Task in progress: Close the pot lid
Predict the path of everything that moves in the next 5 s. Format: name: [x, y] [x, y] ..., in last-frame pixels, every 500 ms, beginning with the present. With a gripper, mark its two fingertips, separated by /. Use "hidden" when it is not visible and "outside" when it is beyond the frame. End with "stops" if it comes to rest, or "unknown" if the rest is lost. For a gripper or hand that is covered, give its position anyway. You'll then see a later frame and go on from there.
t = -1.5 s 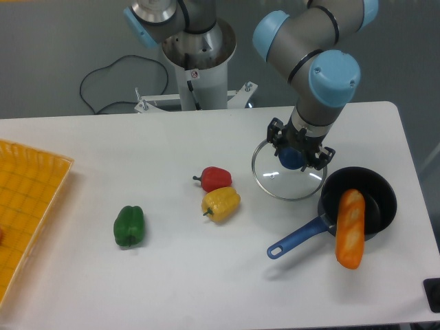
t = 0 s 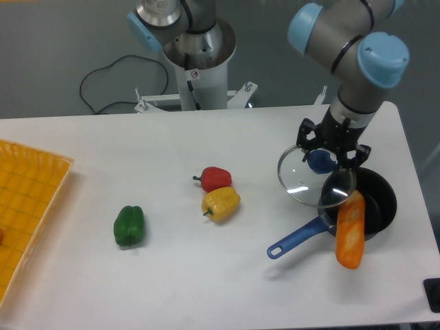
glass lid with blue knob: [317, 176] [330, 184] [343, 192] [355, 200] [360, 203] [365, 207] [368, 209] [367, 208] [367, 207] stops
gripper: [328, 170]/[311, 162] [342, 178]/[325, 169] [354, 188]/[336, 180] [367, 192]/[349, 185] [379, 197]/[360, 189] [380, 201]/[362, 194] [380, 203]/[362, 196] [379, 203]/[360, 195] stops

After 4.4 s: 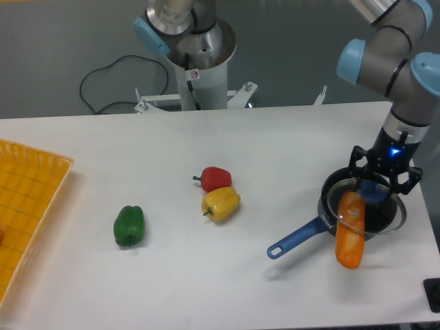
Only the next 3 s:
gripper: [379, 200]/[360, 193] [378, 200]/[360, 192] [380, 198]/[359, 189] [386, 198]/[355, 186] [390, 199]/[353, 184] [397, 185]/[356, 171] [386, 137]/[344, 126]

